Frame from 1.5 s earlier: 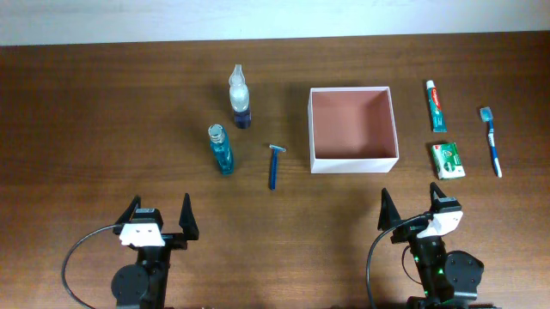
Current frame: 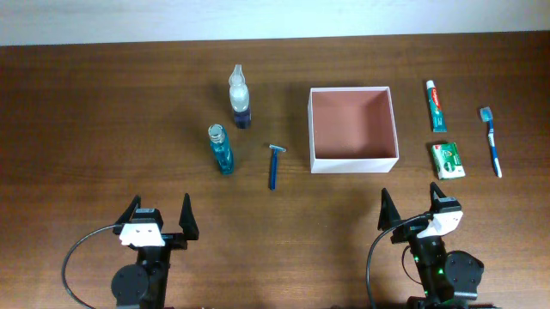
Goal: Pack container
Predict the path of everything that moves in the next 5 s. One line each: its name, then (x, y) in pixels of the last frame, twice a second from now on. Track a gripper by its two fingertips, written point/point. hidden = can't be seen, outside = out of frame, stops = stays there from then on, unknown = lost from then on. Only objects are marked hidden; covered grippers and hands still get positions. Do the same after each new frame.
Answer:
robot's left gripper: (140, 198)/(185, 196) (140, 198)/(185, 196) (140, 198)/(185, 196) (140, 198)/(185, 196) (140, 198)/(185, 196) (140, 198)/(185, 196) (140, 198)/(185, 196) (140, 198)/(185, 196) (134, 186)/(183, 188) (121, 106)/(184, 128) (204, 71)/(243, 83)

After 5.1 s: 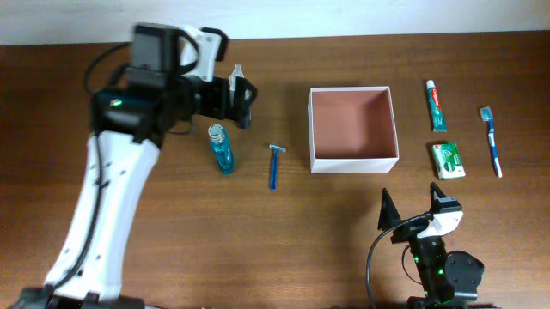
robot's left gripper: (209, 82)/(251, 91) (202, 123)/(245, 117) (199, 145)/(240, 135) (201, 152)/(241, 142) (206, 151)/(237, 144) (207, 152)/(236, 145) (207, 152)/(237, 146) (203, 152)/(243, 144) (204, 149)/(243, 142) (209, 147)/(238, 142) (216, 147)/(231, 144)

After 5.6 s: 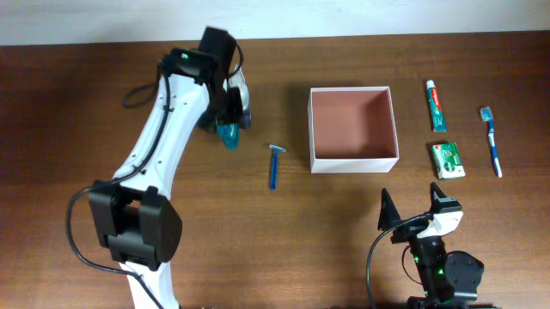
teal mouthwash bottle: (227, 124) (240, 84) (293, 58) (344, 62) (338, 100) (330, 113) (326, 116) (325, 118) (325, 114) stops
robot's left gripper: (217, 126)/(232, 124) (216, 95)/(234, 93) (285, 40)/(304, 40) (333, 74)/(350, 77) (328, 99)/(344, 102) (322, 112)/(337, 115) (318, 118)/(332, 120) (314, 117)/(333, 120) (316, 108)/(339, 112) (307, 62)/(335, 66) (227, 65)/(254, 64)

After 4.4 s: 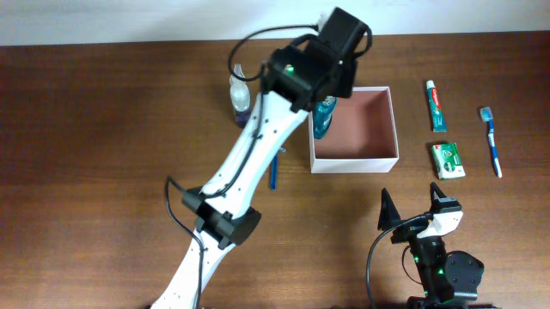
clear pump bottle with purple liquid: (240, 98) (240, 98) (240, 98) (241, 98) (242, 98) (243, 98) (245, 90) (261, 60) (323, 74) (354, 83) (361, 95)
robot's left gripper: (319, 72)/(345, 76) (235, 62)/(262, 61) (225, 75)/(250, 73) (230, 89)/(253, 87) (233, 86)/(252, 85) (236, 85)/(249, 85) (237, 83)/(250, 82) (241, 25)/(256, 24) (323, 21)/(339, 24) (357, 35)/(372, 40) (369, 49)/(383, 54)

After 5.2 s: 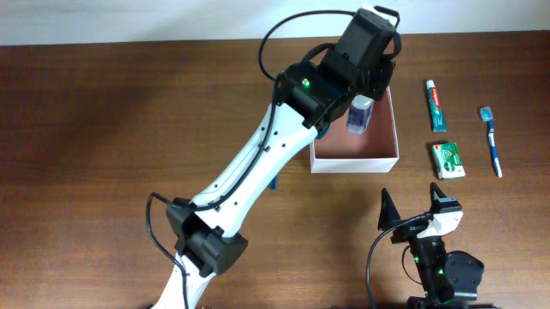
clear pump bottle with purple liquid: (363, 101) (362, 114) (353, 111) (346, 110) (345, 115) (340, 127) stops
robot's left gripper: (368, 59)/(382, 64) (364, 78)/(377, 82) (357, 87)/(369, 91) (347, 82)/(359, 86) (344, 81)/(363, 87) (345, 76)/(366, 84) (318, 25)/(352, 33) (192, 49)/(238, 50) (147, 53)/(193, 49) (151, 59)/(196, 55) (151, 59)/(196, 55)
robot's right gripper: (386, 191)/(428, 185) (386, 191)/(428, 185) (386, 191)/(428, 185) (386, 191)/(428, 185) (386, 191)/(428, 185) (386, 191)/(428, 185) (386, 191)/(428, 185) (386, 191)/(428, 185) (386, 191)/(428, 185) (394, 184)/(443, 172) (448, 142)/(518, 139)

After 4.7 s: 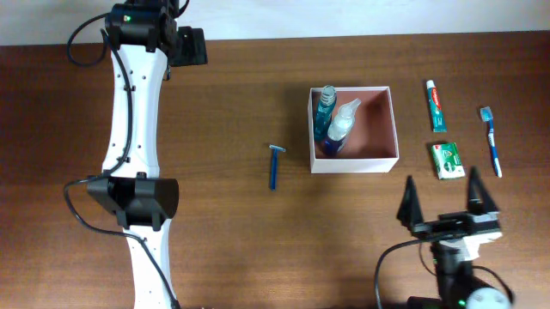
green and white soap packet: (448, 160) (448, 160) (448, 160) (448, 160) (448, 160) (448, 160) (448, 160) (448, 160) (446, 161) (443, 166) (425, 128)
robot's right gripper: (409, 178)/(463, 169) (463, 129)/(532, 119) (442, 144)/(490, 128) (451, 138)/(494, 133) (435, 154)/(472, 149) (429, 160)/(464, 155) (425, 165)/(459, 160) (425, 167)/(458, 163) (432, 170)/(453, 167) (434, 172)/(449, 171) (443, 133)/(459, 135)

